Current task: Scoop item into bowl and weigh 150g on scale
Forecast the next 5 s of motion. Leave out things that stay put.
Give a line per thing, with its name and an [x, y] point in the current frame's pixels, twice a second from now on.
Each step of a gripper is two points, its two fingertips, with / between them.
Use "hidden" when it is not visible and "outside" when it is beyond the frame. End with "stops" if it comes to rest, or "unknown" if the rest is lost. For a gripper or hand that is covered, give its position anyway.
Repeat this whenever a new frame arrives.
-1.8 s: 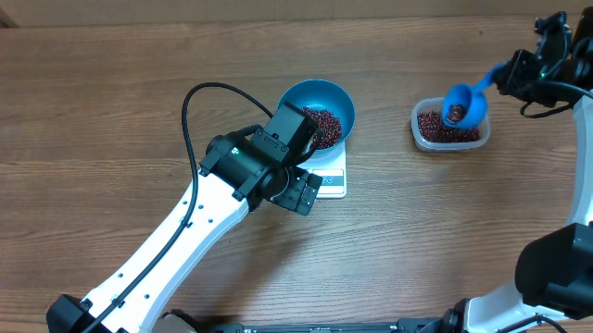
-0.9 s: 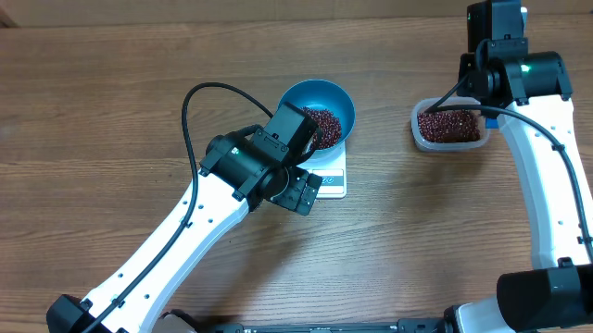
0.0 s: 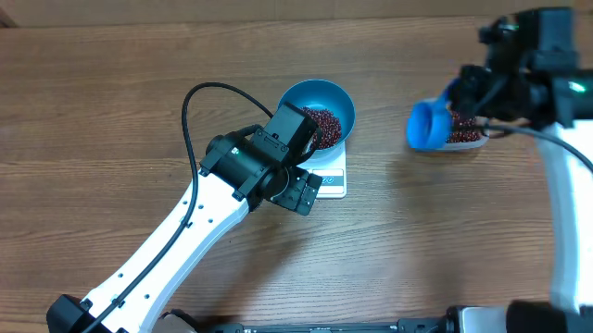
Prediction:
blue plastic scoop: [431, 120] [404, 187] [423, 204] [442, 201] [448, 205] stops
robot's left gripper: [260, 175]/[307, 193] [260, 174]/[307, 193] [260, 174]/[307, 193] [260, 174]/[307, 193] [260, 174]/[307, 193] [260, 174]/[307, 193] [260, 174]/[307, 193] [260, 174]/[307, 193] [265, 166]/[312, 185] [265, 166]/[312, 185] [254, 157]/[304, 175]
robot's right gripper: [455, 94]/[455, 94] [438, 166]/[438, 166] [457, 183]/[463, 188] [454, 179]/[479, 199] [443, 157]/[477, 165] [434, 167]/[475, 171] [434, 168]/[482, 176] stops

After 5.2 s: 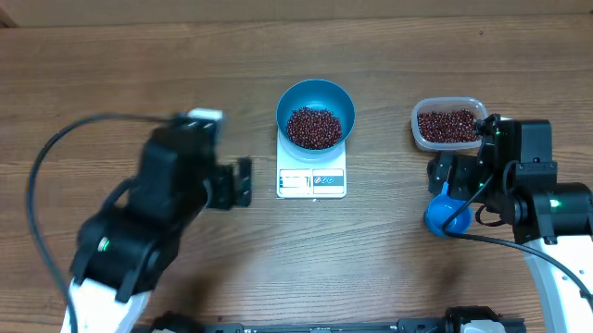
robot's left gripper: [206, 152]/[261, 160] [181, 199]/[229, 202] [176, 191]/[218, 192] [174, 197]/[214, 192] stops
robot's right gripper: [432, 168]/[484, 176] [432, 168]/[483, 176] [432, 168]/[484, 176] [432, 168]/[483, 176] [432, 168]/[483, 176] [432, 168]/[484, 176] [415, 151]/[467, 152] [381, 189]/[421, 181] [412, 185]/[447, 183] [395, 196]/[436, 186] [392, 198]/[435, 186]

